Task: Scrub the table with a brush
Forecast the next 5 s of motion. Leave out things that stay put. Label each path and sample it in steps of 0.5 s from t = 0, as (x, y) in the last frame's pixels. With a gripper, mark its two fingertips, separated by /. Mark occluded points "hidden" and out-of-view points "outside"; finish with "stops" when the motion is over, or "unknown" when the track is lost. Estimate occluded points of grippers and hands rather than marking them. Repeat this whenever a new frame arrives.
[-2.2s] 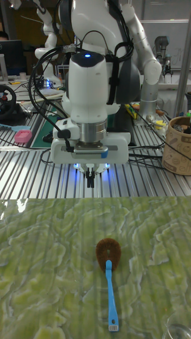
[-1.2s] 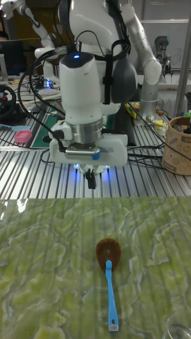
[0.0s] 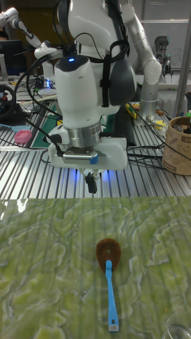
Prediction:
robot gripper: (91, 192)/(94, 193) (90, 198)/(94, 199) (90, 199)/(94, 200) stops

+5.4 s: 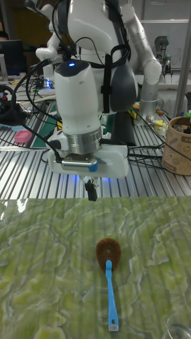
robot gripper: (90, 200)/(94, 201) (90, 200)/(94, 201) (90, 200)/(94, 201) (90, 200)/(94, 201) (90, 200)/(94, 201) (90, 200)/(94, 201) (90, 200)/(94, 201) (90, 200)/(94, 201) (90, 200)/(94, 201) (93, 210)/(97, 211) (96, 219)/(99, 220)

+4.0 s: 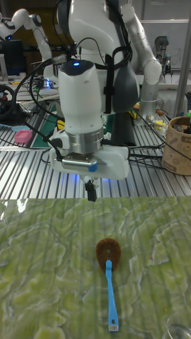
robot gripper: (90, 200)/(94, 201) (93, 210)/(97, 211) (96, 219)/(99, 220) (96, 223)/(102, 225) (94, 226)/(104, 229) (92, 228)/(107, 233) (90, 231)/(110, 236) (88, 233)/(112, 240) (86, 236)/(115, 244) (87, 242)/(117, 251) (89, 250)/(120, 260)

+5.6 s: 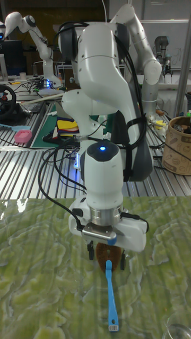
robot gripper: (91, 259)/(122, 270) (92, 265)/(123, 275) (92, 267)/(123, 278) (91, 267)/(122, 279) (91, 268)/(122, 281) (92, 270)/(123, 283) (93, 272)/(123, 286) (95, 275)/(122, 287) (97, 279)/(121, 289) (100, 284)/(119, 291) (103, 288)/(117, 293)

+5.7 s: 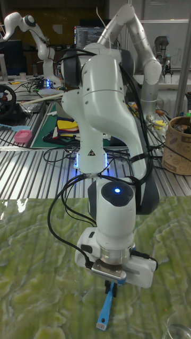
brown scrub brush with blue handle: (113, 282) (108, 282) (101, 282) (96, 282) (86, 287) (81, 292) (77, 293) (74, 293) (71, 293) (63, 289) (52, 285)
robot gripper: (107, 293)/(114, 296) (102, 294)/(109, 297) (95, 295)/(103, 298) (89, 296)/(97, 299) (79, 303)/(87, 305) (74, 308)/(83, 310) (71, 309)/(79, 311) (68, 309)/(76, 311) (64, 310)/(73, 312) (57, 306)/(65, 308) (47, 301)/(55, 302)

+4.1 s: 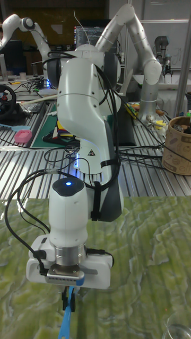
brown scrub brush with blue handle: (71, 293) (61, 289) (50, 284) (56, 287) (65, 287) (78, 284) (92, 282) (91, 281) (86, 282) (82, 282) (63, 278)
robot gripper: (64, 310)/(73, 312) (55, 305)/(63, 307) (45, 301)/(53, 301) (50, 303)/(59, 304) (59, 302)/(67, 303) (71, 299)/(79, 301) (84, 296)/(92, 298) (83, 296)/(91, 298) (79, 296)/(87, 298) (75, 296)/(83, 298) (56, 294)/(64, 295)

